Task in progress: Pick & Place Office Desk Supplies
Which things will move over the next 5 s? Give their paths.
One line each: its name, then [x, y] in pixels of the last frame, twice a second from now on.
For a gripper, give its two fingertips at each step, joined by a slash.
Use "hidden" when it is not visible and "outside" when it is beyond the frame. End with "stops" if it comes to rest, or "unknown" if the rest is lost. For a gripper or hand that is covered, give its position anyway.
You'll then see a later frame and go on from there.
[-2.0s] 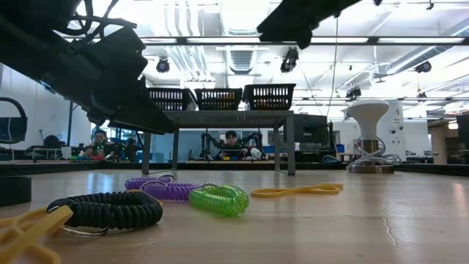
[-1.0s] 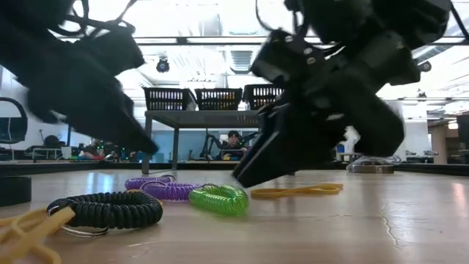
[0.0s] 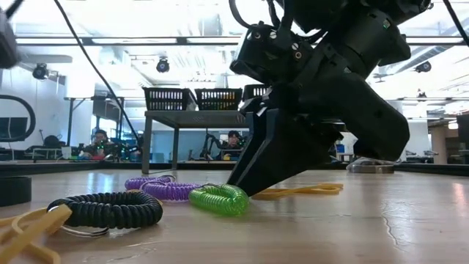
black strap loop: [6, 191] [18, 191] [42, 194] [192, 101] [227, 99] [229, 103] [290, 76] [271, 56] [264, 78] [267, 92] [268, 99]
robot's left gripper: outside outside [41, 192]/[39, 191] [196, 78]/[195, 77] [234, 78]/[234, 77] [234, 80]/[234, 78] [187, 81]/[188, 68] [177, 100]/[186, 100] [176, 105]/[185, 102] [178, 106]/[187, 102] [175, 113]/[184, 107]
robot's right gripper: [240, 197]/[234, 191] [289, 89]/[287, 87] [337, 74]/[336, 76] [328, 69]/[327, 71] [263, 96]/[261, 95] [227, 109]/[228, 107] [279, 82]/[279, 82] [263, 61]/[264, 62] [255, 71]/[258, 75] [266, 80]/[268, 83] [266, 75]/[274, 79]

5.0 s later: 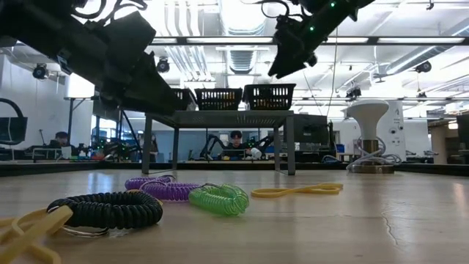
purple coil keychain: [149, 183] [149, 183] [148, 183] [148, 172] [163, 114] [176, 67] hidden hidden hidden hidden hidden
yellow rubber band: [297, 191] [297, 191] [297, 191] [297, 191] [297, 191] [297, 191] [297, 191] [297, 191] [297, 191] [305, 169] hidden
robot's left gripper: [175, 113]/[184, 107] [175, 120]/[178, 116] [150, 178]/[150, 180] [160, 177]/[160, 178] [191, 18]/[192, 18] [177, 81]/[183, 80] [195, 70]/[197, 60] [151, 90]/[145, 69] [183, 141]/[183, 139] [181, 147]/[182, 149] [179, 152]/[180, 152]
robot's right gripper: [266, 75]/[274, 79] [265, 56]/[269, 62] [301, 44]/[288, 60] [283, 83]/[281, 81] [278, 75]/[277, 74] [279, 76]/[278, 75] [277, 81]/[277, 81] [312, 117]/[289, 121] [315, 209]/[297, 202] [287, 167]/[286, 167] [242, 23]/[242, 23]

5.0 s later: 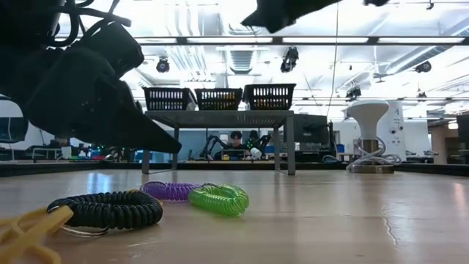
green coil keychain: [219, 199] [219, 199] [219, 199] [219, 199] [215, 173] [192, 39] hidden hidden hidden [236, 77] [229, 180]
yellow rubber band: hidden [267, 89] [267, 103] [267, 103] hidden [267, 103] stops
robot's left gripper: [179, 152]/[180, 152] [178, 153]/[179, 154] [175, 152]/[174, 152] [153, 140]/[153, 137] [151, 145]/[151, 143] [163, 131]/[164, 126] [203, 3]/outside outside outside [244, 2]/[240, 13] [224, 55]/[223, 56]
robot's right gripper: [242, 23]/[242, 23] [263, 74]/[265, 75] [244, 36]/[245, 39] [285, 74]/[277, 92] [214, 190]/[220, 192] [205, 116]/[205, 117] outside outside outside outside outside

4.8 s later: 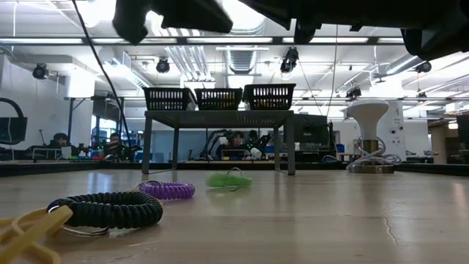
green coil keychain: [229, 180] [229, 180] [236, 180] [217, 107] [179, 11] hidden hidden hidden hidden hidden hidden
robot's left gripper: [233, 25]/[232, 29] [215, 112]/[211, 115] [223, 176]/[218, 185] [235, 131]/[235, 132] [180, 9]/[181, 9] [177, 76]/[180, 75] [180, 67]/[184, 62] [126, 68]/[116, 60] [133, 113]/[126, 117] [136, 128]/[126, 133] [150, 48]/[140, 47]
robot's right gripper: outside outside [274, 13]/[274, 13] [275, 23]/[275, 23] [248, 103]/[248, 104] [206, 110]/[206, 110] [205, 101]/[206, 101] [179, 47]/[179, 48] [174, 145]/[178, 147] [182, 209]/[182, 203] [159, 86]/[160, 87]

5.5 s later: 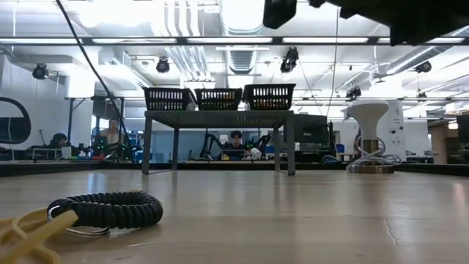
purple coil keychain: hidden hidden hidden [216, 17] [186, 41] [169, 94] hidden hidden hidden hidden hidden
black coil keychain: [105, 211] [105, 211] [105, 211] [105, 211] [105, 211] [105, 211] [105, 211] [105, 211] [114, 210] [162, 203] [199, 197]
yellow rubber band: [110, 205] [110, 205] [110, 205] [110, 205] [110, 205] [110, 205] [110, 205] [110, 205] [117, 192] [149, 126] [197, 49]
yellow rubber band: [26, 238] [26, 238] [26, 238] [26, 238] [26, 238] [26, 238] [26, 238] [26, 238] [39, 227] [102, 174] [185, 97]
robot's left gripper: outside outside outside [227, 8]/[226, 8] [186, 43]/[187, 44] [179, 94]/[181, 93] [175, 67]/[181, 62] [146, 54]/[133, 45] [89, 74]/[66, 70] [98, 80]/[78, 78] [100, 81]/[81, 79]
robot's right gripper: outside outside outside [245, 64]/[245, 70] [254, 105]/[260, 107] [252, 104]/[257, 105] [249, 101]/[254, 103] [176, 112]/[183, 120] [110, 191]/[128, 190] [156, 192]/[157, 192] outside

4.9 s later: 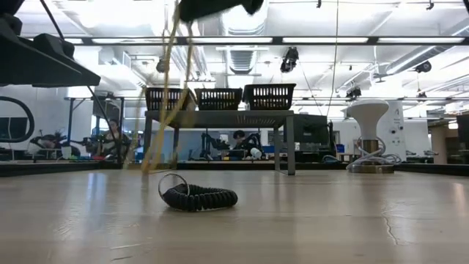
yellow rubber band: [176, 73] [245, 85] [269, 160] [274, 184] [274, 184] [240, 117] [240, 9] [253, 48] [262, 83] [262, 98] [262, 101]
yellow rubber band: [152, 132] [243, 131] [264, 182] [267, 186] [267, 186] [262, 183] [222, 187] stops
robot's left gripper: [99, 81]/[80, 79] [100, 83]/[82, 81] [103, 85]/[86, 84] [103, 89]/[86, 88] [103, 89]/[87, 88] [104, 90]/[88, 88] [105, 90]/[89, 89] [105, 90]/[89, 89] [106, 90]/[91, 89] [107, 91]/[92, 89] [112, 92]/[99, 91]
robot's right gripper: [179, 26]/[179, 26] [232, 23]/[232, 23] [273, 98]/[279, 99] [276, 125]/[279, 125] [279, 184]/[283, 181] [241, 84]/[241, 84] outside [265, 49]/[265, 49] [262, 54]/[265, 54] [260, 61]/[266, 62] [236, 81]/[241, 84]

